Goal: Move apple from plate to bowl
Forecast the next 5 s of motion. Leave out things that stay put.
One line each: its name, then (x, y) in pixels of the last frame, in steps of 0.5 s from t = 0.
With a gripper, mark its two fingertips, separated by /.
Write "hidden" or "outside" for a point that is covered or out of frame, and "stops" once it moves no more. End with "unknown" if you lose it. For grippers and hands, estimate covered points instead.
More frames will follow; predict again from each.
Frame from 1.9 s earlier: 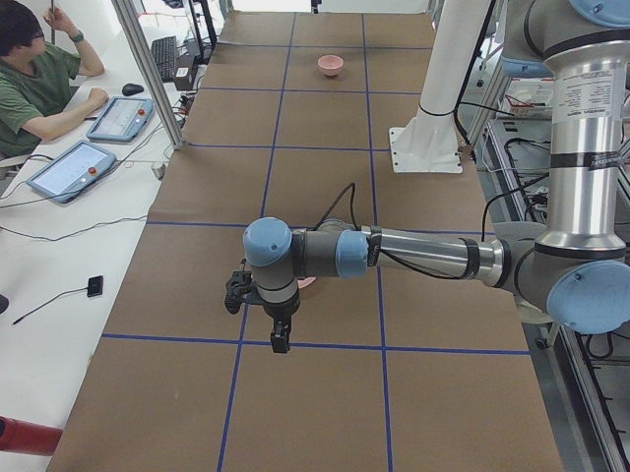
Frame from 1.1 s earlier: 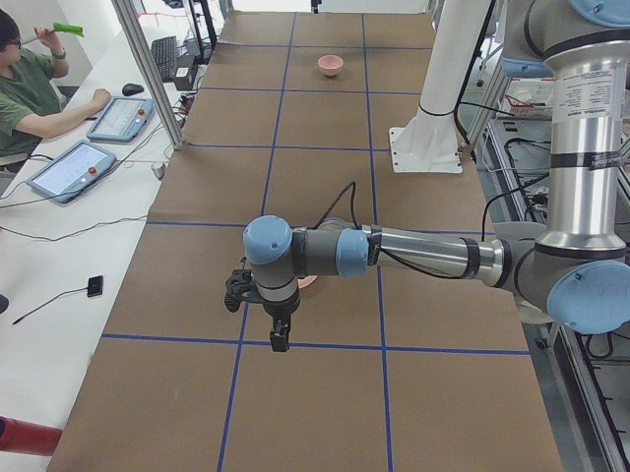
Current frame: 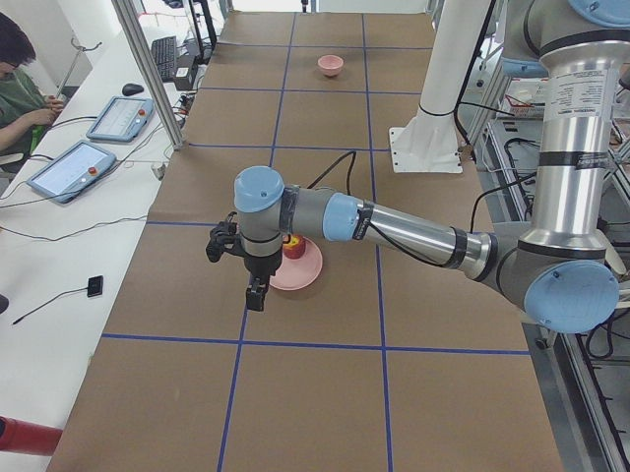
small pink bowl: (331, 65) (331, 65) (331, 65) (331, 65) (331, 65) (327, 63) (323, 61) (312, 61) (301, 62) (294, 65) (293, 72)
robot's left gripper: (259, 309)/(271, 277) (257, 300)/(269, 269) (256, 297)/(267, 266) (257, 293)/(268, 262) (257, 291)/(268, 260) (258, 288)/(268, 257) (266, 274)/(273, 245) (274, 255)/(278, 229) (277, 248)/(279, 224) stops
robot's right gripper: (305, 11)/(307, 4) (306, 30)/(305, 24) (321, 50)/(319, 45) (327, 56)/(325, 51) (329, 61)/(328, 56) (329, 60)/(329, 60) (324, 57)/(324, 57) (312, 56)/(312, 56) (300, 56)/(301, 56) (296, 60)/(296, 60) (295, 68)/(295, 68)

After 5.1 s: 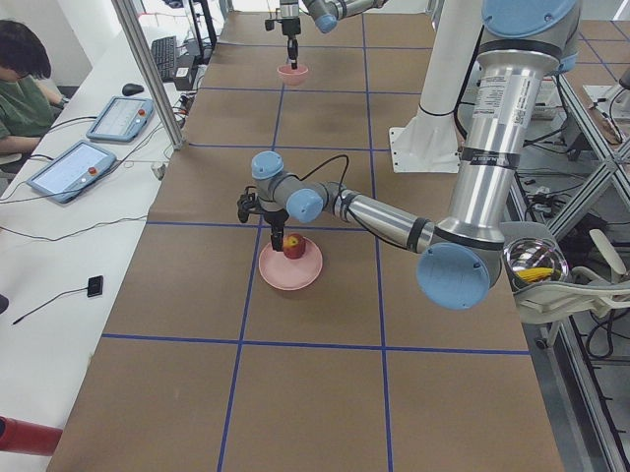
red apple: (293, 246) (293, 246) (293, 246) (293, 246) (293, 237) (291, 213) (290, 190) (289, 181) (289, 174) (289, 154) (285, 135)
small pink bowl: (292, 74) (292, 80) (291, 86) (291, 94) (290, 98) hidden hidden (285, 141) stops
robot's left gripper: (280, 250)/(282, 228) (285, 252)/(287, 230) (288, 256)/(290, 235) (290, 257)/(293, 235) (292, 255)/(294, 235) (295, 239)/(297, 220) (288, 198)/(289, 181) (286, 189)/(288, 172) (287, 186)/(288, 169) (288, 162)/(288, 146) (287, 140)/(284, 124)
robot's right gripper: (295, 70)/(295, 70) (296, 75)/(296, 75) (293, 82)/(293, 82) (292, 91)/(292, 91) (293, 95)/(293, 95) (293, 102)/(293, 102) (290, 117)/(290, 116) (286, 126)/(286, 126) (287, 130)/(287, 129) (281, 122)/(283, 114) (274, 106)/(278, 96)

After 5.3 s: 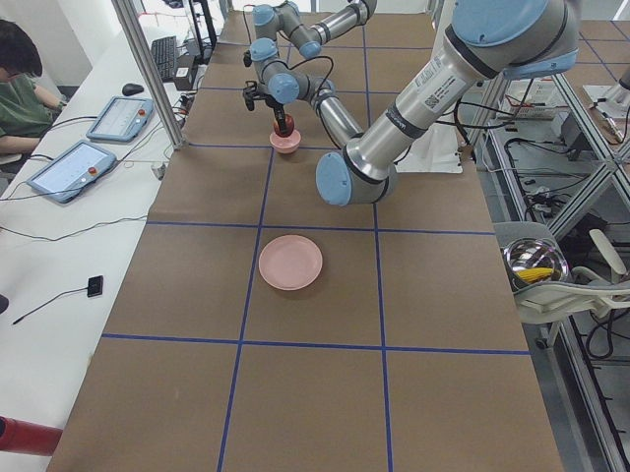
red apple: (283, 126) (282, 131) (282, 135) (283, 139) hidden hidden hidden (283, 139) stops
robot's left gripper: (285, 134)/(281, 119) (281, 138)/(279, 124) (284, 142)/(281, 129) (285, 140)/(280, 124) (278, 143)/(275, 127) (260, 177)/(263, 157) (230, 253)/(240, 228) (243, 313)/(257, 284) (259, 344)/(270, 312) (261, 348)/(271, 315) (267, 346)/(276, 313)
robot's right gripper: (275, 100)/(278, 90) (279, 91)/(281, 81) (280, 89)/(282, 78) (279, 87)/(281, 77) (275, 75)/(277, 65) (278, 51)/(278, 41) (284, 27)/(285, 17) (293, 21)/(296, 12) (301, 19)/(303, 10) (306, 13)/(308, 4) (309, 11)/(311, 2)

